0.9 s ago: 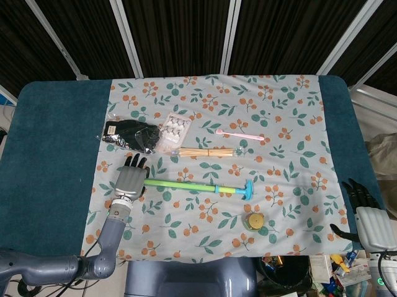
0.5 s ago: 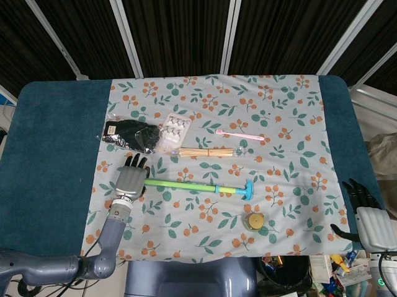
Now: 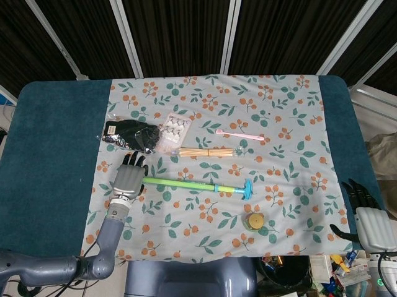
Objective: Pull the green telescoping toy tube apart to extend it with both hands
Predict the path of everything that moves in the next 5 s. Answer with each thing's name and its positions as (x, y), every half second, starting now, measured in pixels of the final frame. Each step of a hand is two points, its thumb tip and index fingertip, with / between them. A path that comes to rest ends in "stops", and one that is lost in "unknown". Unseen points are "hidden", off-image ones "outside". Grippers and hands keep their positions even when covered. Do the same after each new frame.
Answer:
green and blue telescoping toy tube: (191, 185) (189, 181) (188, 176) (187, 175) (190, 176) (191, 176) (194, 176) (194, 176) (195, 176) (196, 174) (198, 172)
left robot hand: (143, 185)/(146, 173) (141, 182)/(144, 171) (140, 178)/(142, 166) (139, 178)/(141, 166) (142, 178)/(145, 166) (144, 178)/(146, 166) (145, 178)/(148, 166) (146, 178)/(148, 166) (146, 178)/(148, 166) (144, 178)/(146, 166) (132, 179)/(134, 167)
right robot hand: (330, 225)/(342, 182) (328, 223)/(340, 180) (290, 197)/(292, 158) (249, 186)/(248, 160) (244, 182)/(245, 164) (241, 183)/(242, 169) (236, 184)/(238, 171) (236, 183)/(239, 173) (237, 182)/(240, 176) (243, 180)/(245, 174) (257, 175)/(259, 168)

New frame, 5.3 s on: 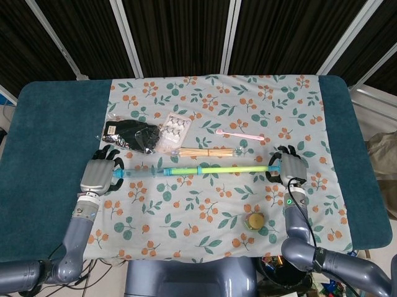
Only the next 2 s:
green and blue telescoping toy tube: (198, 170) (203, 168) (208, 166) (210, 162) (208, 159)
left robot hand: (121, 179)/(122, 167) (115, 177)/(115, 165) (116, 181)/(117, 158) (108, 189)/(108, 147) (95, 191)/(93, 148)
right robot hand: (267, 173)/(270, 165) (283, 170)/(285, 163) (289, 171)/(297, 154) (295, 179)/(307, 143) (301, 185)/(313, 144)

